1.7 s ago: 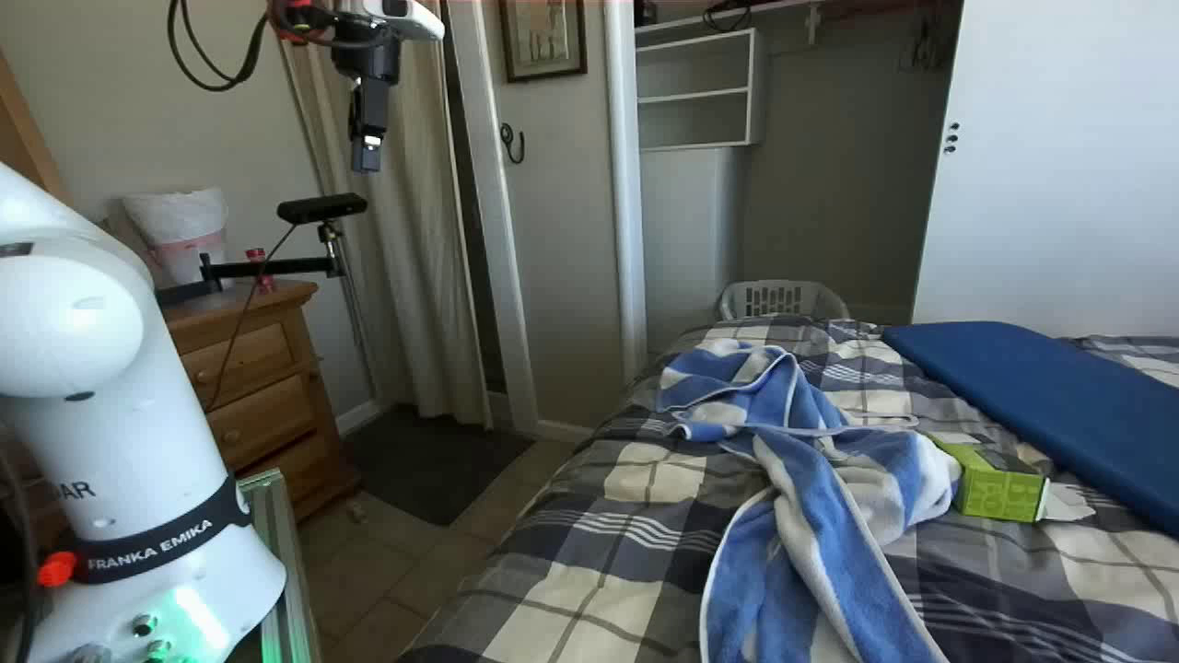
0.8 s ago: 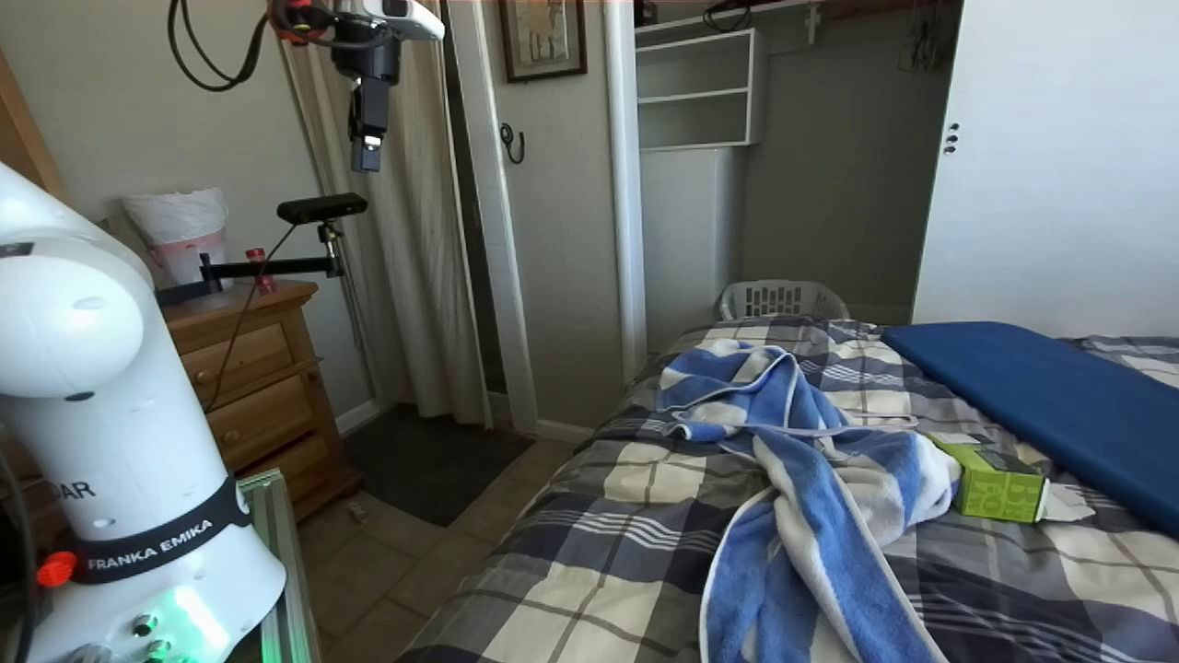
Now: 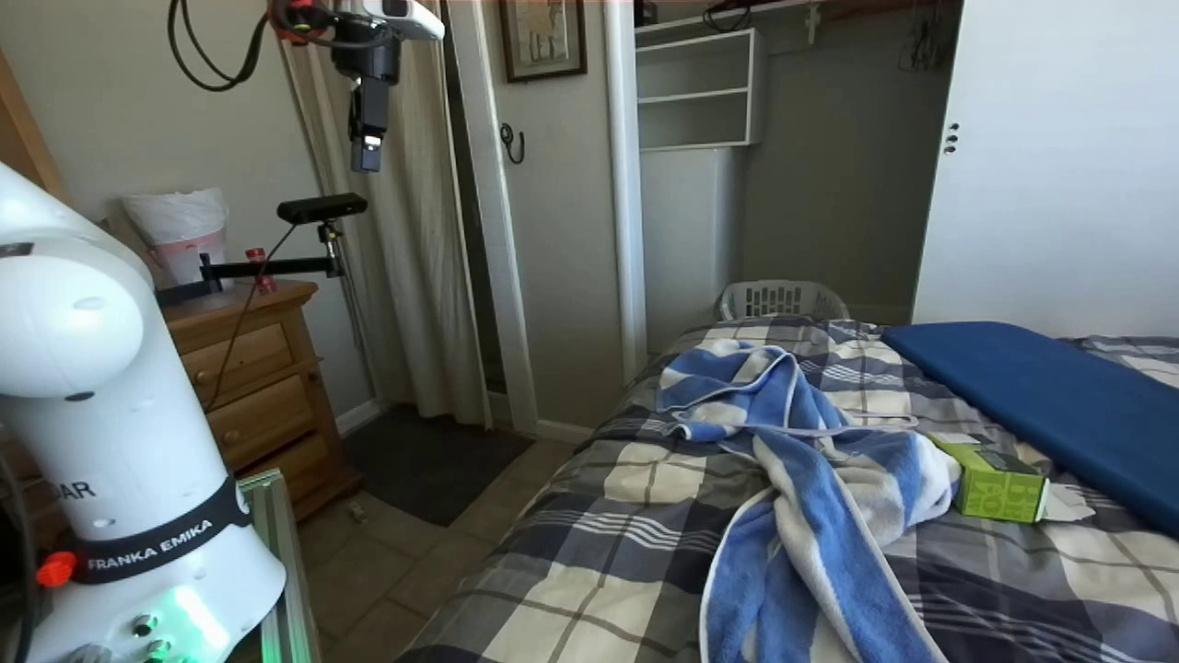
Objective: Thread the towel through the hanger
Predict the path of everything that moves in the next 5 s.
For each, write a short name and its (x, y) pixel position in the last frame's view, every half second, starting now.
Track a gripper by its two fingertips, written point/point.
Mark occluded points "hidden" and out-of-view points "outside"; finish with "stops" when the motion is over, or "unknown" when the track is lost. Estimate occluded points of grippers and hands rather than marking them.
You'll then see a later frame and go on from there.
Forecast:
gripper: (373, 169)/(365, 171) (373, 169)/(365, 172) (380, 168)/(371, 171) (502, 165)/(479, 167) (620, 206)/(586, 196) (616, 197)/(582, 189) (677, 222)/(644, 202) (764, 290)/(732, 253) (802, 357)/(772, 318) (810, 356)/(779, 317) (828, 406)/(798, 364)

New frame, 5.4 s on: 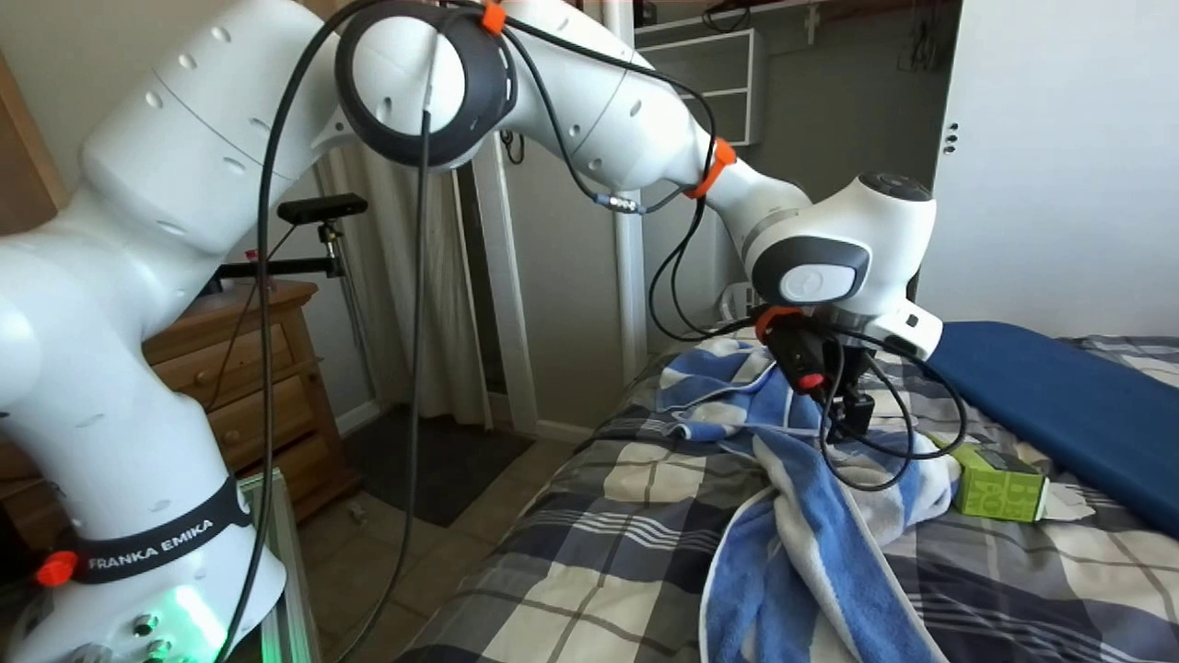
gripper: (834, 442)/(806, 397) (841, 461)/(814, 416) (843, 466)/(820, 426) (835, 450)/(826, 433) (826, 421)/(825, 419) (828, 411)/(827, 409) (833, 427)/(832, 424) (828, 431)/(820, 409) (829, 448)/(817, 407) (822, 459)/(815, 433) (836, 458)/(831, 438)

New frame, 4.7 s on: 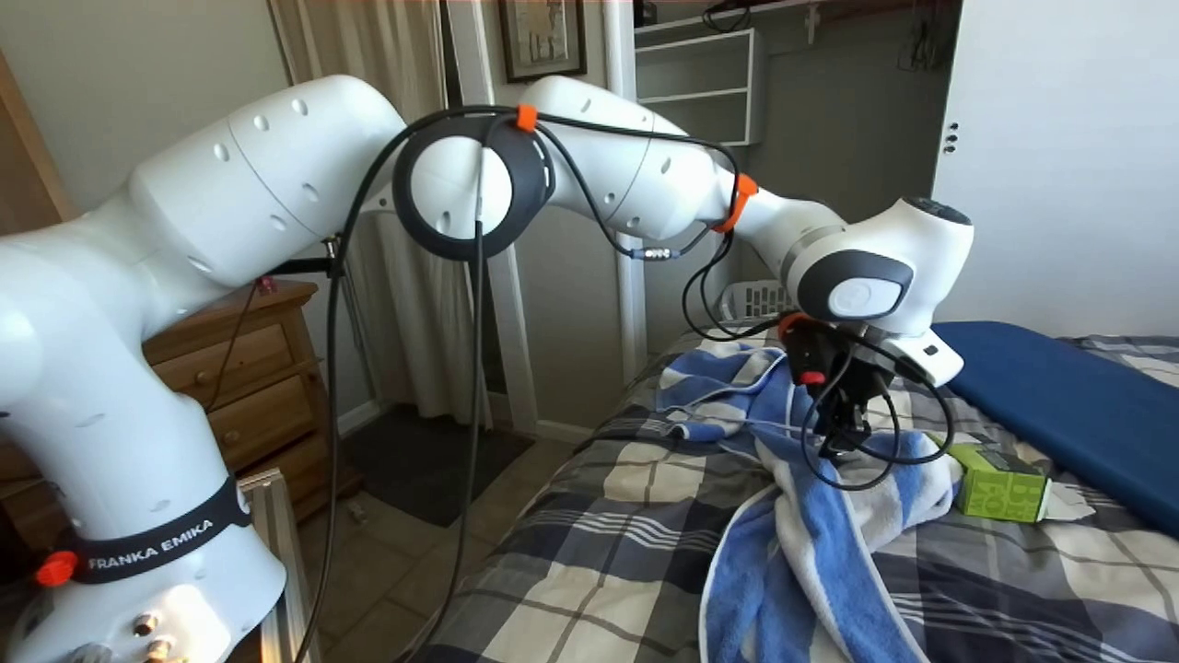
thin pale plastic hanger: (799, 431) (799, 430) (799, 425) (799, 419) (799, 414) (799, 408) (801, 402) (796, 415) (785, 402) (778, 397) (779, 412)
gripper: (828, 458)/(822, 437) (838, 464)/(833, 443) (840, 456)/(835, 434) (843, 426)/(840, 408) (835, 416)/(832, 401) (832, 401)/(831, 399) (852, 395)/(851, 393) (856, 415)/(854, 414) (864, 392)/(862, 391) (816, 374)/(814, 372) (802, 375)/(800, 374)

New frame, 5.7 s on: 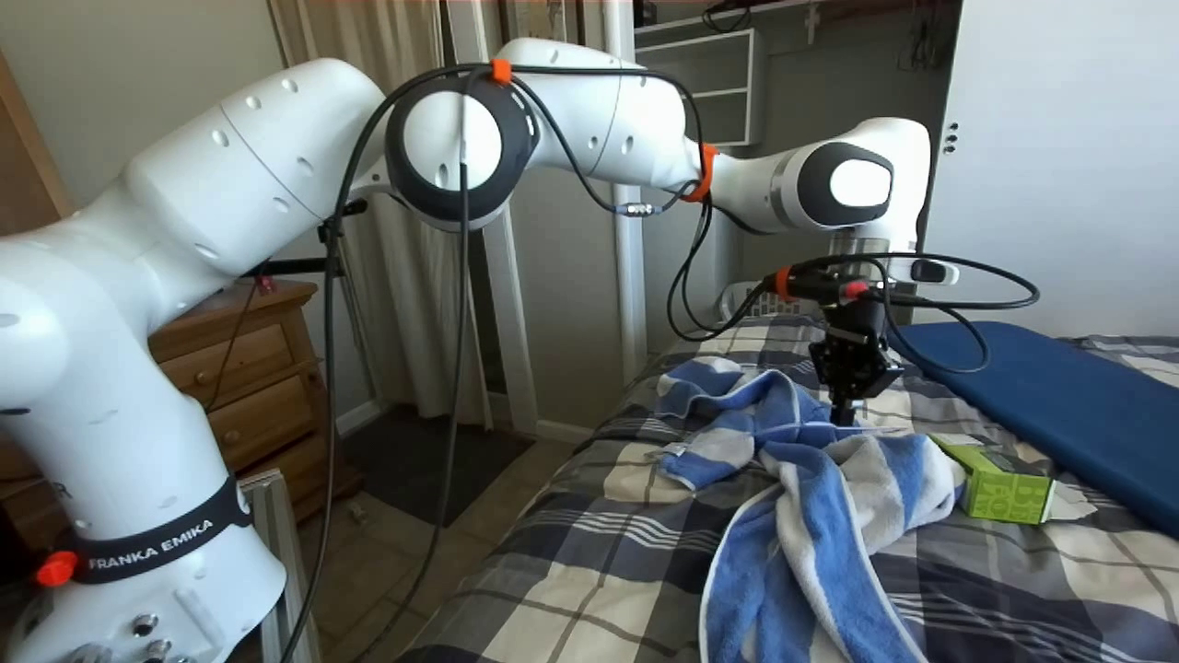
thin pale plastic hanger: (781, 433) (787, 441) (785, 446) (777, 456) (772, 468) (772, 468) (772, 468) (772, 468) (771, 467) (769, 463) (767, 453)
gripper: (845, 424)/(842, 423) (864, 447)/(861, 446) (860, 455)/(857, 454) (856, 454)/(825, 446) (826, 408)/(780, 386) (774, 372)/(738, 344) (764, 379)/(725, 351) (757, 424)/(716, 396) (768, 459)/(726, 433) (743, 441)/(724, 429) (728, 397)/(726, 395)

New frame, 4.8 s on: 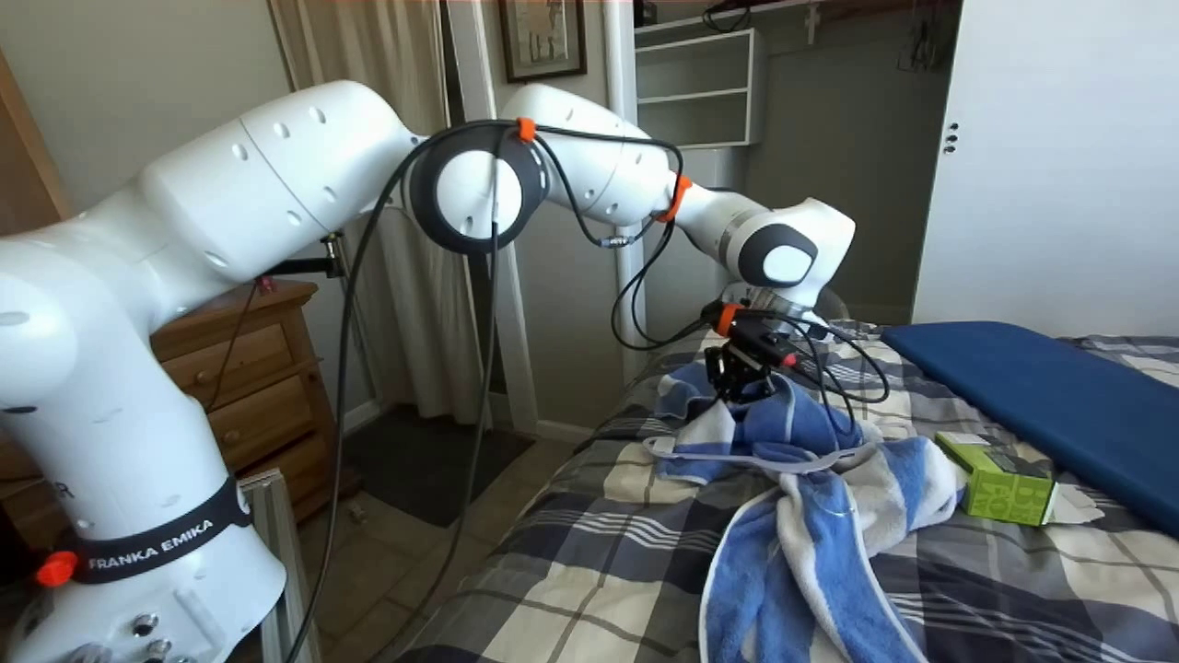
blue and white striped towel: (809, 508) (813, 504) (814, 495) (812, 488) (808, 481) (807, 481) (805, 491) (803, 501) stops
thin pale plastic hanger: (768, 460) (768, 442) (792, 449) (787, 434) (747, 421) (744, 419) (743, 434) (742, 448) stops
gripper: (720, 415)/(716, 413) (760, 364)/(757, 363) (769, 324)/(767, 324) (743, 290)/(740, 290) (727, 265)/(725, 265) (728, 265)/(726, 265) (718, 283)/(715, 283) (705, 305)/(684, 298) (712, 323)/(676, 301) (734, 379)/(697, 356) (750, 405)/(715, 384)

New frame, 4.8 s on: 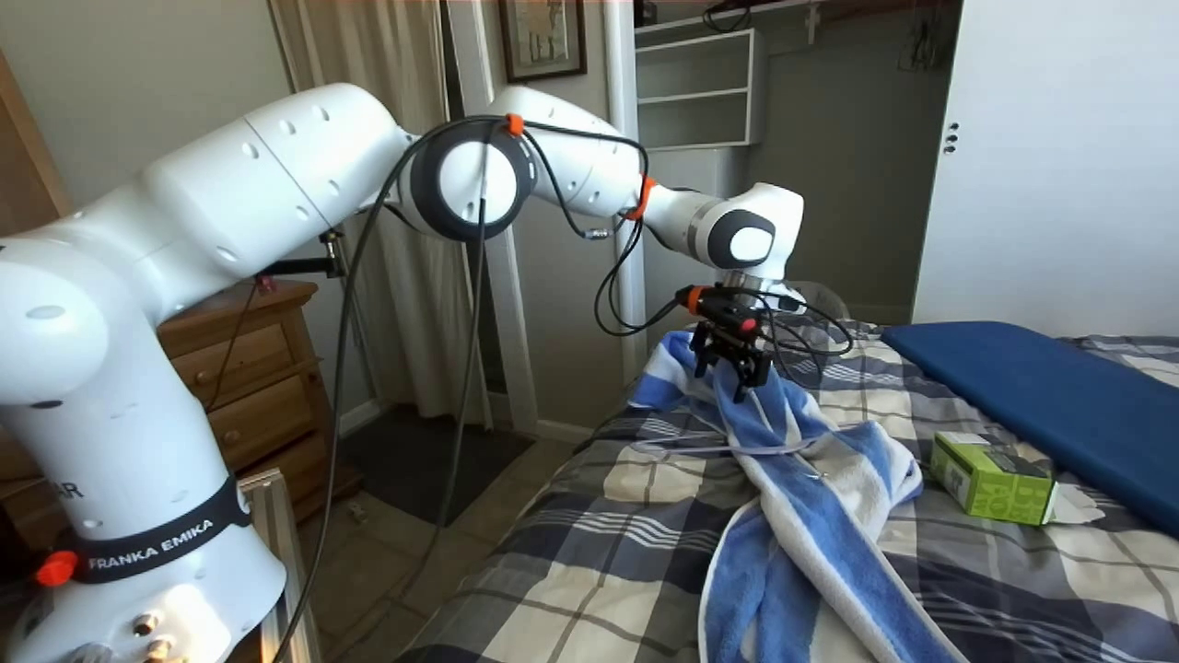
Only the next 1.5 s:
gripper: (739, 403)/(703, 380) (757, 401)/(728, 382) (716, 401)/(703, 381) (670, 399)/(669, 379)

